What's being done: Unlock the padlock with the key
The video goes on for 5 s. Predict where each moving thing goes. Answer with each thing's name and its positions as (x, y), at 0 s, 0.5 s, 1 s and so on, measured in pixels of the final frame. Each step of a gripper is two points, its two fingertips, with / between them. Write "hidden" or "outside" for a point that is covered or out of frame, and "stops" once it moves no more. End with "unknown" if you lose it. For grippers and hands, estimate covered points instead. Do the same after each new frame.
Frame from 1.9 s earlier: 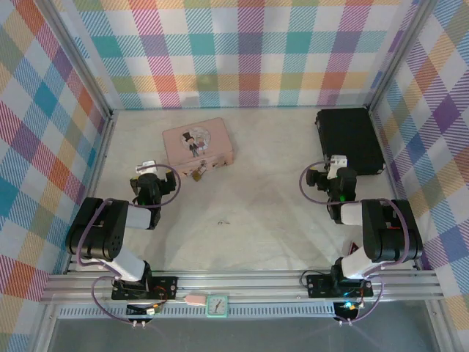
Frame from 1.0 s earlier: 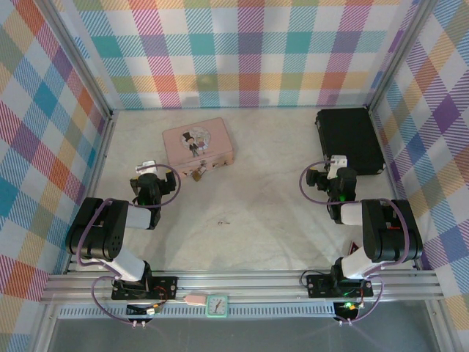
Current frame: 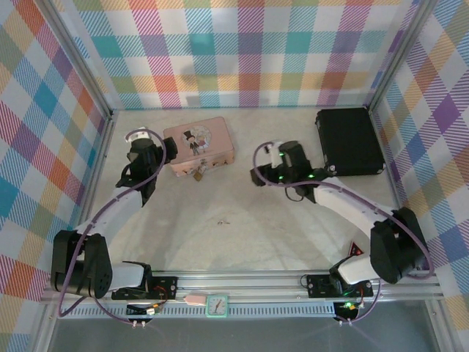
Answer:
robot's left gripper: (143, 150)/(167, 141) (149, 168)/(170, 154) (143, 171)/(165, 156) (139, 170)/(161, 154) (154, 169)/(172, 154) (205, 182)/(217, 165) (225, 188)/(231, 167) (235, 181)/(236, 162) (236, 178)/(236, 164) (236, 176)/(236, 167) (236, 175)/(236, 169)
robot's right gripper: (255, 172)/(274, 166) (218, 222)/(227, 214) (216, 233)/(223, 222) (219, 226)/(220, 224) (230, 209)/(230, 209) (237, 191)/(237, 191) (234, 183)/(234, 183) (232, 178)/(232, 178) (233, 180)/(233, 180) (236, 178)/(236, 178) (238, 179)/(238, 179)

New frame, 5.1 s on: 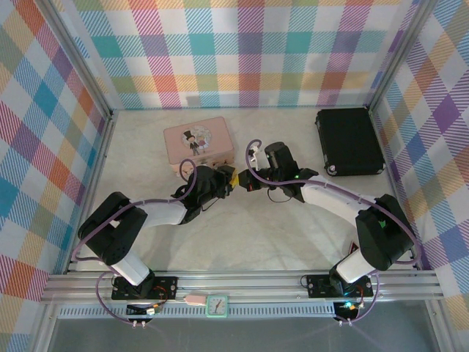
small silver key: hidden (237, 183) (240, 172) (240, 164) (239, 161) (237, 161) (237, 160) (241, 159) (242, 157) stops
robot's left gripper: (236, 175)/(236, 170) (235, 171)/(235, 171) (240, 161)/(240, 161) (240, 145)/(241, 145) (241, 140)/(241, 140) (241, 139)/(241, 139) (239, 139)/(242, 139) (232, 140)/(233, 138) (242, 148)/(243, 146) (242, 145)/(242, 145) (241, 142)/(241, 142)
robot's right gripper: (238, 179)/(238, 179) (239, 182)/(239, 182) (244, 173)/(253, 173) (244, 161)/(248, 161) (241, 159)/(243, 157) (239, 160)/(240, 159) (238, 160)/(238, 160) (244, 161)/(244, 161) (244, 162)/(244, 162) (243, 160)/(246, 158) (248, 160)/(252, 159)

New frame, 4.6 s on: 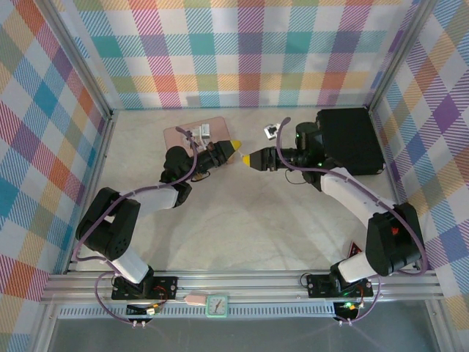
small silver key: (242, 155) (244, 154) (245, 154) (244, 154) (245, 157) (249, 165) stops
robot's left gripper: (240, 143)/(240, 143) (242, 143)/(242, 143) (242, 142)/(242, 142) (243, 142)/(243, 142) (215, 162)/(219, 158) (196, 172)/(209, 169) (196, 172)/(210, 171) (210, 172)/(223, 170) (203, 172)/(216, 170) (210, 169)/(216, 168) (215, 169)/(217, 168)
robot's right gripper: (244, 159)/(249, 157) (248, 156)/(252, 156) (247, 154)/(250, 154) (247, 153)/(247, 153) (251, 161)/(251, 161) (255, 171)/(255, 171) stops

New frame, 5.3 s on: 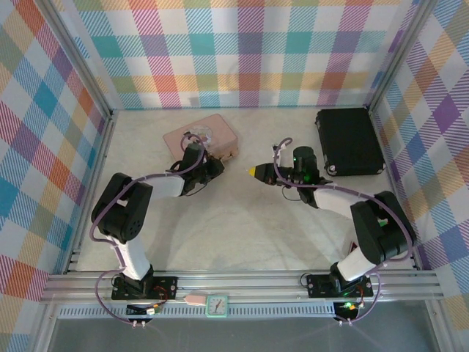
small silver key: (247, 170) (238, 174) (235, 174) (233, 172) (232, 170) (232, 169) (231, 167) stops
robot's left gripper: (219, 167)/(221, 166) (225, 162)/(226, 161) (227, 163)/(228, 161) (227, 162)/(228, 160) (228, 163)/(229, 161) (228, 162)/(229, 160) (227, 160)/(228, 158) stops
robot's right gripper: (250, 172)/(250, 172) (240, 175)/(240, 175) (237, 177)/(237, 177) (236, 173)/(236, 173) (235, 172)/(235, 172) (235, 170)/(235, 170) (234, 169)/(234, 169) stops

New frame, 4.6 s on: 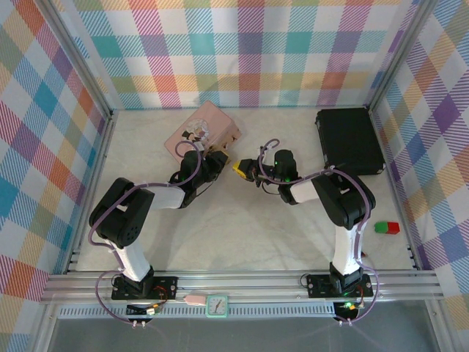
small silver key: (232, 164) (231, 164) (230, 164) (230, 165) (231, 167) (232, 167) (234, 171) (237, 179) (236, 173) stops
robot's right gripper: (234, 167)/(234, 167) (233, 166)/(233, 166) (233, 166)/(233, 166) (232, 166)/(232, 166) (233, 168)/(233, 168) (234, 169)/(234, 169) (236, 173)/(236, 173) (241, 180)/(241, 180) (240, 174)/(240, 174) (240, 171)/(240, 171) (241, 169)/(241, 169)

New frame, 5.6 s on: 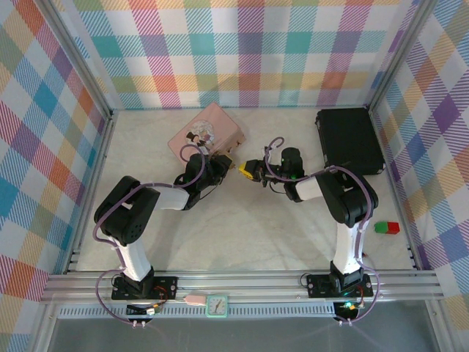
pink tin case: (207, 140) (206, 139) (205, 138) (205, 138) (205, 141) (205, 139) (209, 139) (213, 140) (217, 141) stops
robot's right gripper: (239, 168)/(239, 168) (238, 167)/(238, 167) (237, 165)/(237, 165) (234, 166)/(234, 166) (234, 166)/(234, 166) (234, 164)/(234, 164) (235, 164)/(235, 164) (240, 166)/(242, 174) (244, 159)/(247, 168) (244, 169)/(246, 178) (241, 171)/(242, 174)

